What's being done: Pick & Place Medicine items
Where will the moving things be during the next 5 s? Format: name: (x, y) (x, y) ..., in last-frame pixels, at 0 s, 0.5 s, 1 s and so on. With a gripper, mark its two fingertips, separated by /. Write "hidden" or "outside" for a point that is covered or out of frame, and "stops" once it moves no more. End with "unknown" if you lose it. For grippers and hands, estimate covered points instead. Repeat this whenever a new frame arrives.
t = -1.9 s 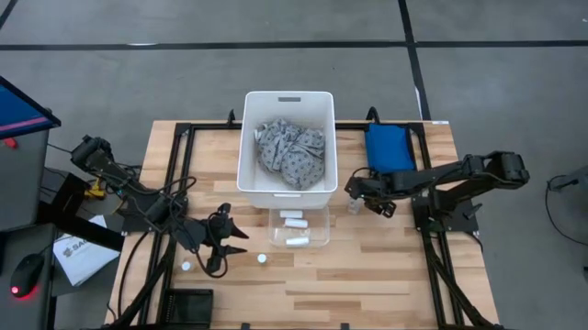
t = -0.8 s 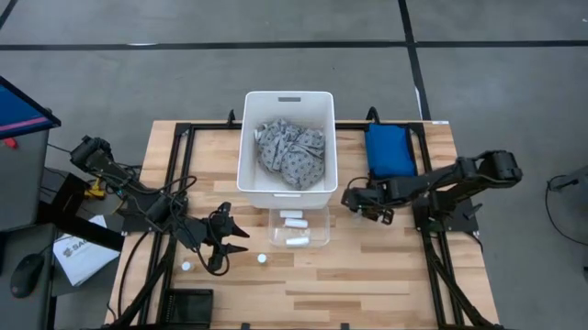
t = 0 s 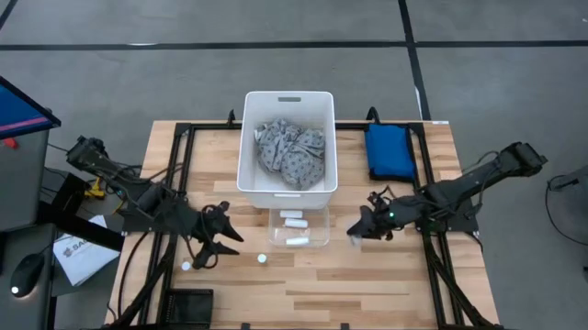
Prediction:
clear plastic bottle: (355, 237) (345, 237) (321, 232) (302, 229) (297, 229) (296, 227) (295, 226) (293, 224) (268, 237) (227, 258) (201, 296)
robot's left gripper: (243, 241)/(240, 253) (268, 219)/(262, 232) (294, 217)/(286, 228) (296, 214)/(288, 225) (296, 215)/(286, 229) (294, 216)/(288, 226) (294, 217)/(288, 225) (292, 215)/(286, 223) (272, 218)/(266, 226) (228, 245)/(222, 253) (196, 293)/(193, 301)
robot's right gripper: (348, 233)/(353, 235) (339, 235)/(339, 239) (321, 242)/(320, 244) (299, 230)/(297, 231) (294, 228)/(293, 229) (294, 227)/(293, 229) (294, 227)/(292, 228) (292, 225)/(291, 227) (292, 224)/(291, 225) (296, 231)/(296, 231) (304, 231)/(304, 231)

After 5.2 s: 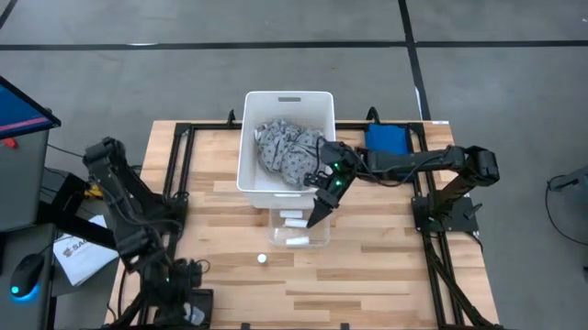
robot's left gripper: (186, 306)/(185, 315) (177, 313)/(182, 320) (173, 305)/(180, 309) (171, 300)/(178, 304) (170, 300)/(179, 306) (174, 301)/(183, 307) (203, 273)/(207, 281) (192, 258)/(193, 269) (189, 263)/(187, 278) (188, 259)/(187, 275) (187, 264)/(186, 275)
robot's right gripper: (308, 228)/(309, 228) (314, 222)/(314, 221) (317, 221)/(317, 220) (317, 219)/(318, 218) stops

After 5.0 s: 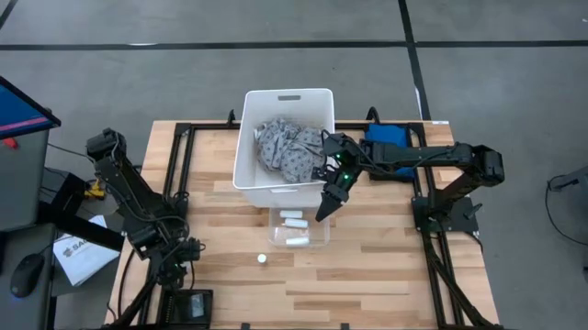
yellowish bottle with white cap: (187, 266) hidden hidden hidden hidden hidden hidden hidden (181, 303) stops
robot's left gripper: (187, 264)/(186, 275) (187, 265)/(187, 273) (188, 266)/(188, 272) (199, 275)/(198, 281) (187, 301)/(186, 307) (184, 306)/(185, 314) (187, 301)/(189, 312) (214, 272)/(214, 284) (249, 239)/(245, 256) (257, 261)/(256, 277) (262, 252)/(265, 267)
robot's right gripper: (316, 215)/(316, 213) (316, 214)/(316, 213) (316, 215)/(316, 213) (316, 215)/(316, 214) (316, 217)/(316, 215) (317, 217)/(316, 215) (317, 217)/(317, 216) (318, 220)/(317, 218) (324, 223)/(323, 221) (343, 221)/(343, 217) (355, 211)/(356, 206)

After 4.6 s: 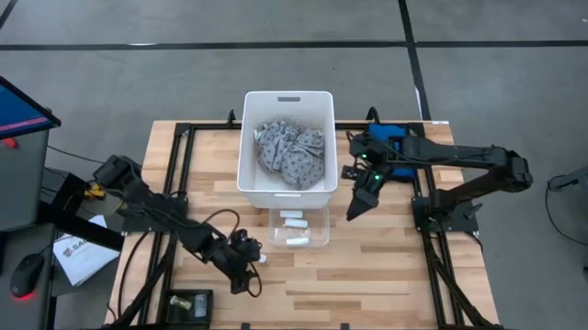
small white-capped bottle: (262, 259) (262, 259) (263, 258) (263, 258) hidden hidden hidden hidden hidden (201, 303) (201, 303)
robot's left gripper: (258, 260)/(258, 276) (262, 250)/(265, 265) (262, 251)/(264, 265) (263, 251)/(266, 264) (265, 253)/(266, 259) (250, 264)/(252, 270) (204, 305)/(204, 311) (204, 301)/(206, 307) (204, 297)/(206, 306) (203, 273)/(204, 286) (262, 206)/(262, 214)
robot's right gripper: (347, 220)/(347, 216) (356, 210)/(356, 206) (356, 207)/(357, 202) (356, 207)/(356, 202) (356, 207)/(356, 202) (354, 206)/(355, 201) (347, 202)/(347, 197) (338, 205)/(339, 201) (335, 211)/(337, 206) (334, 209)/(334, 204) (337, 197)/(337, 191)

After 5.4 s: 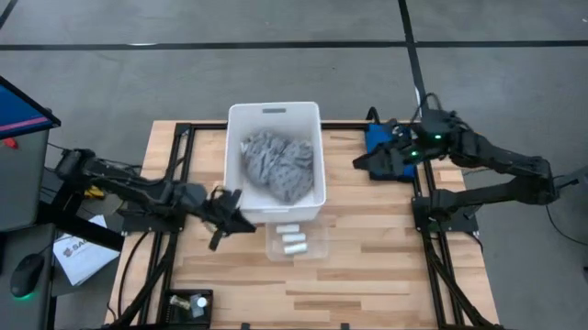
white plastic bin: (275, 162) (272, 164) (269, 166) (268, 166) (274, 156) (276, 152) stops
grey patterned cloth: (279, 166) (277, 167) (275, 168) (275, 169) (280, 160) (283, 156) stops
white gauze roll: (288, 228) (288, 235) (288, 242) stops
white gauze roll: (294, 237) (294, 244) (295, 250) stops
robot's left gripper: (258, 226)/(257, 227) (238, 225)/(238, 225) (220, 249)/(220, 249) (235, 230)/(235, 230) (244, 211)/(244, 211) (244, 205)/(244, 205) (241, 211)/(241, 211) (228, 207)/(228, 207) (230, 201)/(230, 201) stops
robot's right gripper: (352, 170)/(351, 166) (363, 144)/(362, 143) (360, 143)/(360, 142) (360, 143)/(360, 142) (360, 144)/(360, 143) (360, 140)/(360, 140) (360, 140)/(360, 140) (356, 143)/(356, 143) (355, 148)/(355, 147) (365, 153)/(364, 147) (376, 159)/(372, 147)

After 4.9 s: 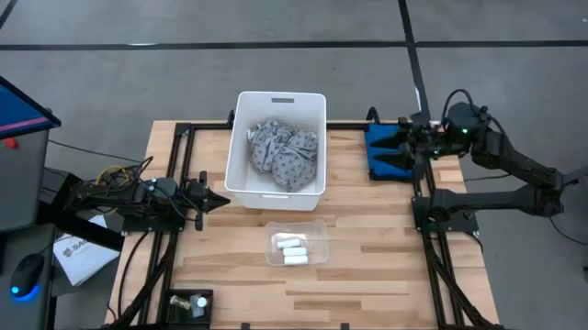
robot's right gripper: (371, 156)/(369, 145) (397, 167)/(394, 153) (379, 180)/(378, 170) (373, 183)/(373, 172) stops

